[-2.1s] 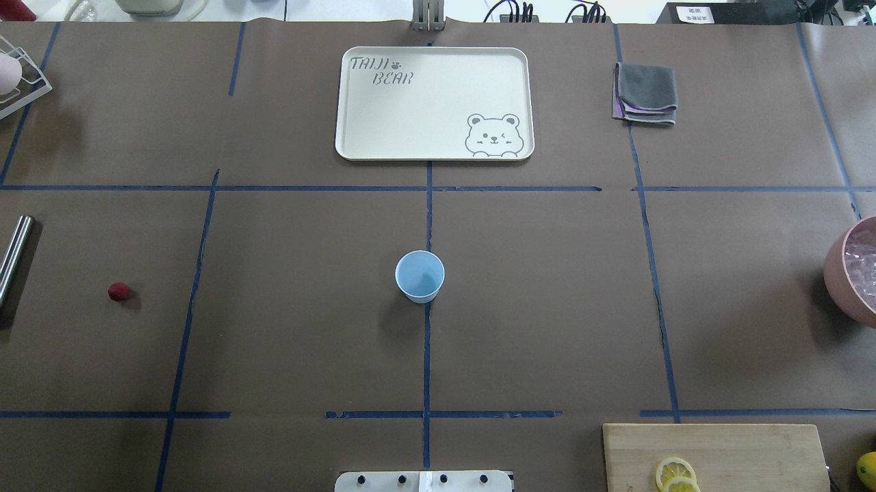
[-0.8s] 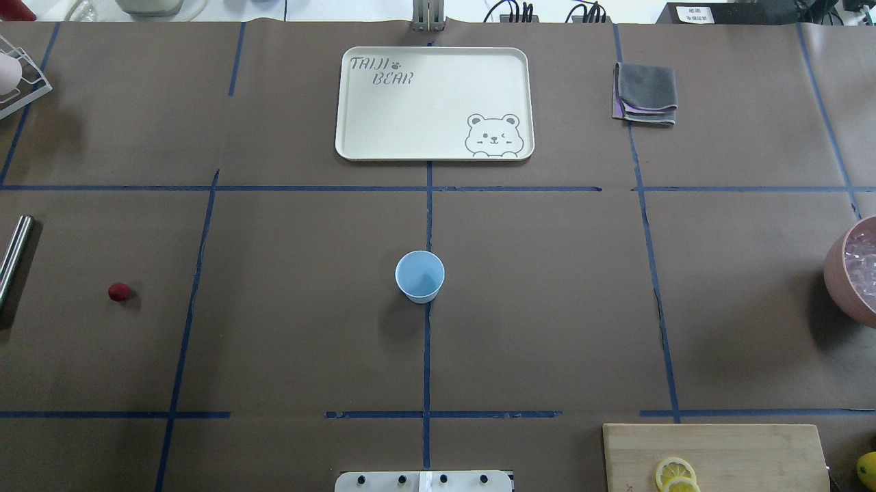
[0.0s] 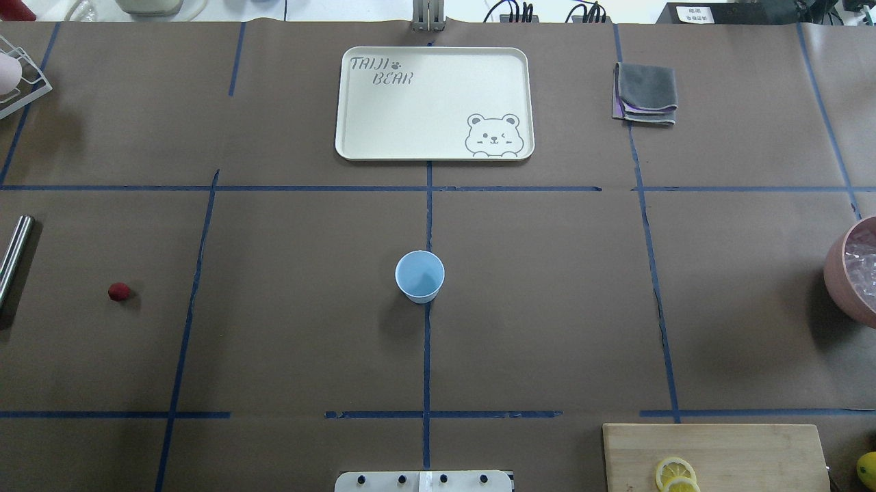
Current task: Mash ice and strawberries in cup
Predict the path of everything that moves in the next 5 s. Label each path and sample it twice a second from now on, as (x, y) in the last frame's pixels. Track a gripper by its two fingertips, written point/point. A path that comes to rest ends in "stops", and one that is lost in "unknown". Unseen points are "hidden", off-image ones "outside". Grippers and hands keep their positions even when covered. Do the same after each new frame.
clear ice cube: hidden hidden hidden hidden hidden (812, 174) (645, 191) (522, 227) (426, 261) (423, 270) (419, 279)
robot's right gripper: outside outside outside outside outside (826, 172)/(840, 170) (644, 183)/(659, 183) (473, 235)/(489, 235) (418, 260)/(432, 261) (411, 267)/(425, 268) (392, 265)/(444, 268)

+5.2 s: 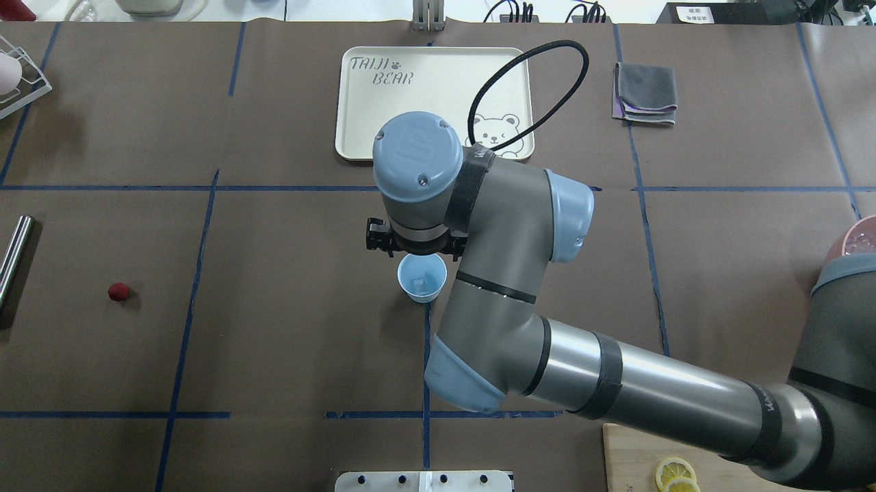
robot's right gripper: (394, 256)/(452, 259) (509, 218)/(569, 214) (705, 213)/(761, 198) (850, 238)/outside outside outside outside outside outside (864, 222)/outside (699, 184)/(715, 182)

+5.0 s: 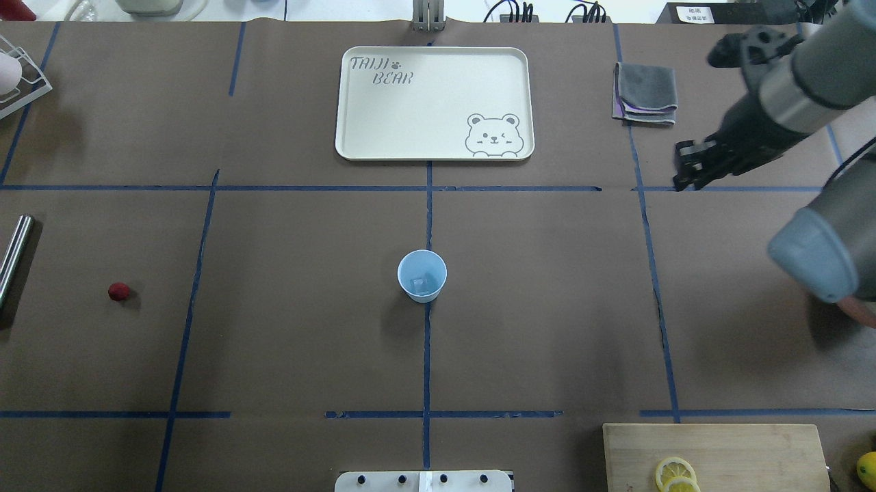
clear ice cube: (688, 186) (509, 233) hidden hidden (424, 286) stops
robot's right gripper: (679, 188)/(695, 186) (492, 235)/(508, 235) (419, 276)/(434, 276) (411, 286)/(430, 286) (393, 279)/(448, 280) (462, 250)/(520, 248) (635, 229)/(694, 217) (814, 231)/(871, 210) outside outside outside

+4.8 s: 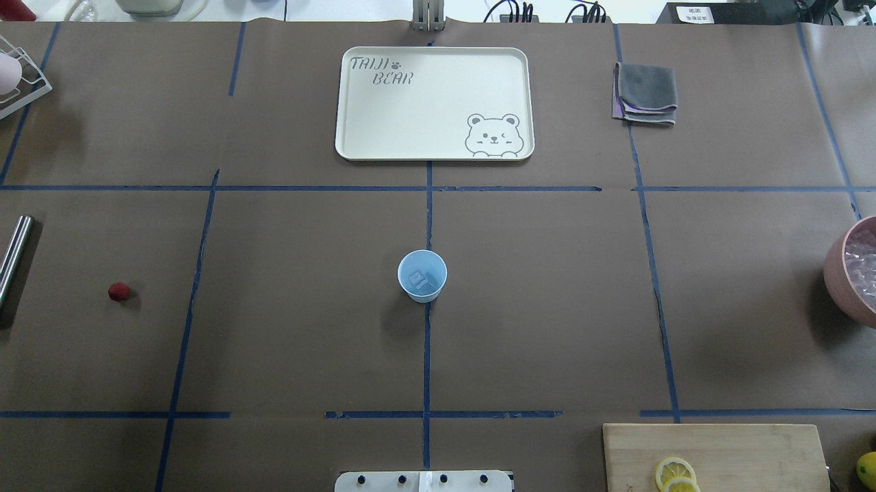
clear ice cube: hidden hidden hidden hidden hidden (750, 161) (591, 187) (471, 227) (420, 257) (421, 272) (424, 279)
robot's right gripper: outside outside outside outside outside (758, 166)/(772, 163) (588, 187)/(602, 183) (453, 229)/(467, 226) (408, 264)/(421, 262) (413, 272)/(427, 269) (396, 276)/(445, 267)

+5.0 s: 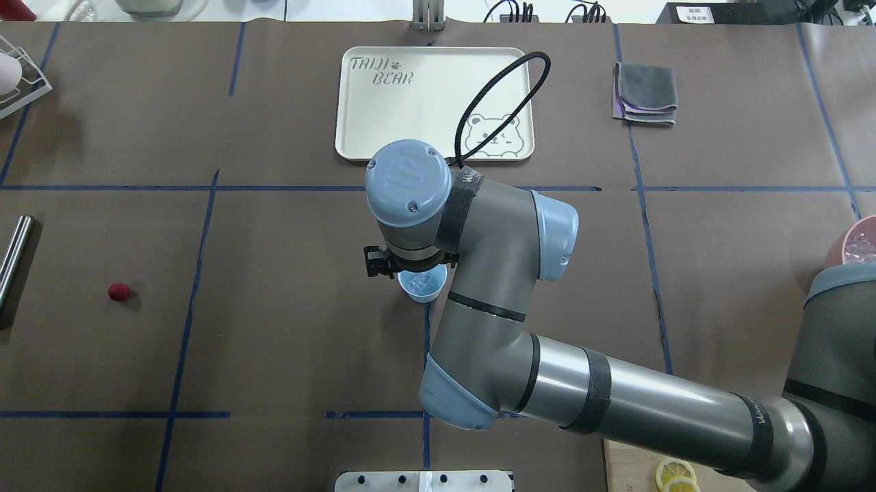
robot's left gripper: outside outside outside outside outside outside/(6, 200) (64, 238)/(113, 242) (102, 279)/(150, 285) (96, 290)/(145, 295) (101, 295)/(145, 300) (118, 297)/(137, 299)
robot's right gripper: (395, 276)/(446, 266) (413, 233)/(471, 226) (537, 156)/(593, 146) (766, 129)/(817, 110) outside outside outside outside outside outside outside

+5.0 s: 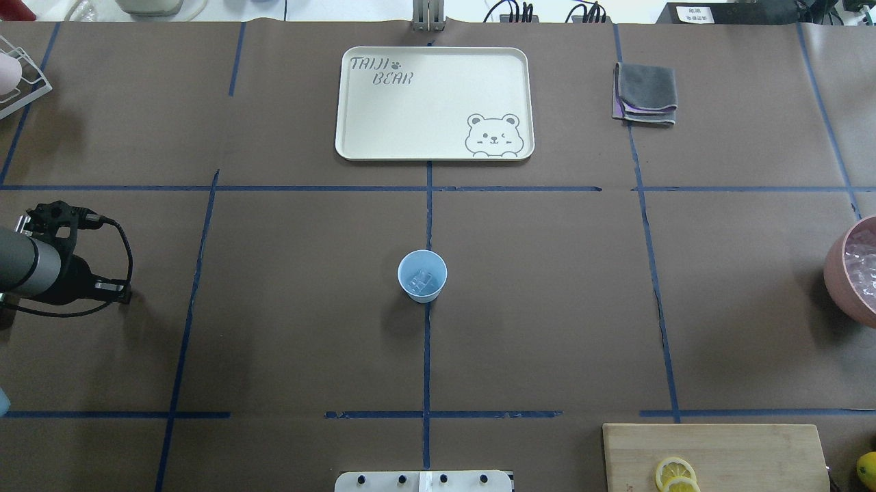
robot's left gripper: (118, 297)/(136, 299) (122, 293)/(139, 294) (139, 277)/(158, 279) (234, 275)/(254, 276) (367, 271)/(386, 270) (413, 269)/(432, 268) (402, 268)/(445, 265) (309, 252)/(367, 257) (115, 204)/(169, 219) outside/(23, 226) outside/(6, 245)

